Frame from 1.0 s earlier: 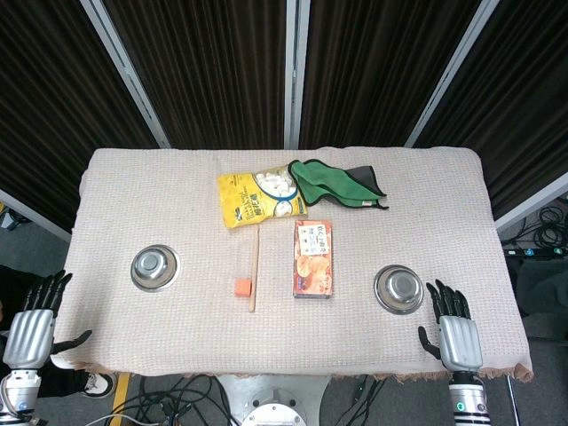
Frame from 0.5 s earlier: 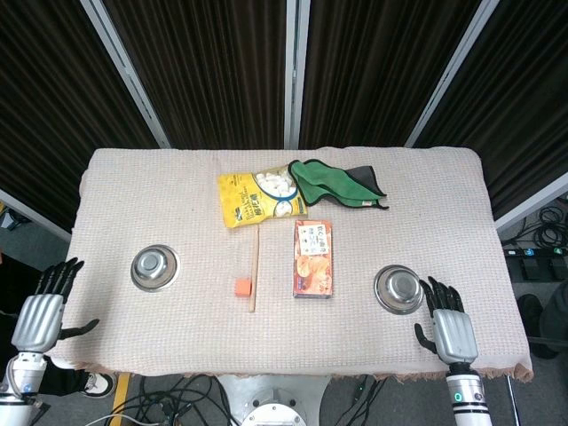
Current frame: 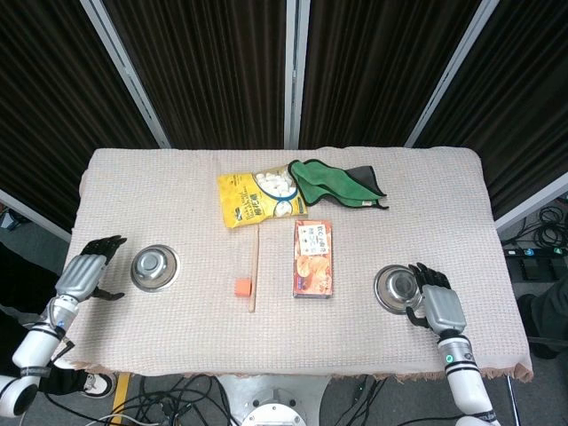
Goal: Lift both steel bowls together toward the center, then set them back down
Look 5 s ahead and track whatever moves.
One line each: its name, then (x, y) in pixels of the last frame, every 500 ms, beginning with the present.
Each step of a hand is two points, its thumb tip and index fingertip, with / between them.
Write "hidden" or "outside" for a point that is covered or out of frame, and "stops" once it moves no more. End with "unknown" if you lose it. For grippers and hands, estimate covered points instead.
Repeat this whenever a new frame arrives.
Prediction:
steel bowl: (155, 268) (155, 268) (155, 268) (157, 270) (154, 272) (144, 234) (176, 228) (215, 236) (217, 231) (220, 235) (168, 246)
steel bowl: (399, 289) (399, 289) (399, 289) (398, 288) (397, 288) (393, 254) (332, 236) (279, 234) (267, 231) (253, 239) (309, 248)
left robot hand: (123, 295)/(126, 239) (138, 289)/(145, 237) (149, 290)/(159, 245) (159, 292)/(169, 251) (158, 290)/(166, 254) (154, 257)/(145, 209) (185, 254)/(176, 197) (221, 265)/(218, 205) (223, 259)/(220, 200) (225, 263)/(223, 204) (175, 272)/(173, 220)
right robot hand: (408, 308)/(409, 265) (399, 314)/(401, 264) (395, 312)/(394, 262) (390, 310)/(390, 262) (390, 306)/(391, 267) (382, 276)/(396, 231) (321, 258)/(333, 210) (275, 255)/(277, 208) (268, 251)/(268, 204) (256, 261)/(254, 213) (305, 271)/(311, 222)

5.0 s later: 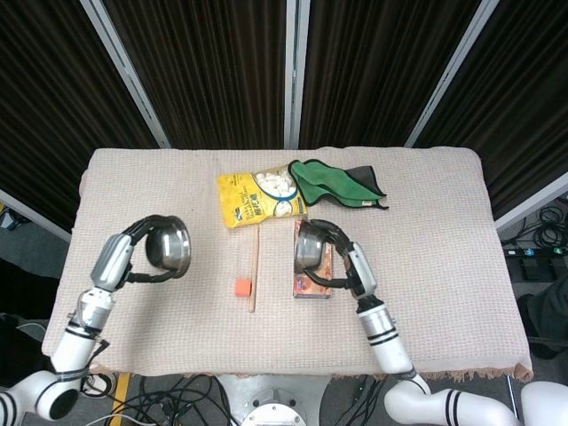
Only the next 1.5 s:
steel bowl: (168, 246) (131, 276) (150, 285) (150, 282)
steel bowl: (309, 248) (400, 296) stops
left robot hand: (175, 272)/(173, 220) (134, 297)/(139, 255) (148, 304)/(161, 257) (127, 295)/(122, 237)
right robot hand: (305, 271)/(311, 222) (392, 319)/(407, 274) (390, 317)/(399, 279) (397, 322)/(413, 265)

